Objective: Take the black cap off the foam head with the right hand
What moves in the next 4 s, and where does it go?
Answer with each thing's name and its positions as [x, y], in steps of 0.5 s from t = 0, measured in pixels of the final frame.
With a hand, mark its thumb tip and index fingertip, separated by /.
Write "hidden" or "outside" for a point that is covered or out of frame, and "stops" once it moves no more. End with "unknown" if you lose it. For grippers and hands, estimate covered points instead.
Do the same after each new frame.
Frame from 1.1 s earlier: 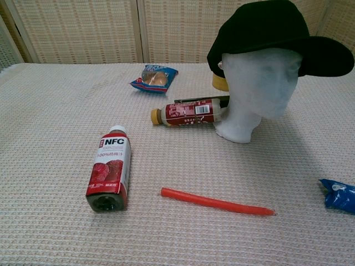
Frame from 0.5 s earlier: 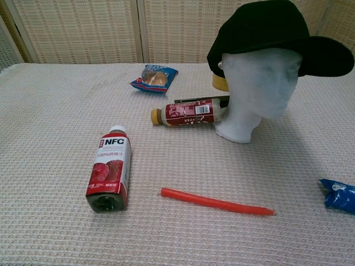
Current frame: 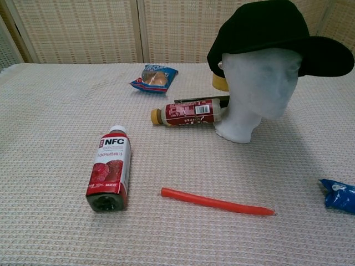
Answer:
black baseball cap: [278, 38] [278, 38] [278, 34] [282, 18] [301, 4] [322, 25] [327, 73] [319, 94] [314, 109]
right black robot hand: outside outside [315, 67]/[316, 35] [322, 35]/[324, 14] outside outside outside [332, 100]/[341, 80] outside

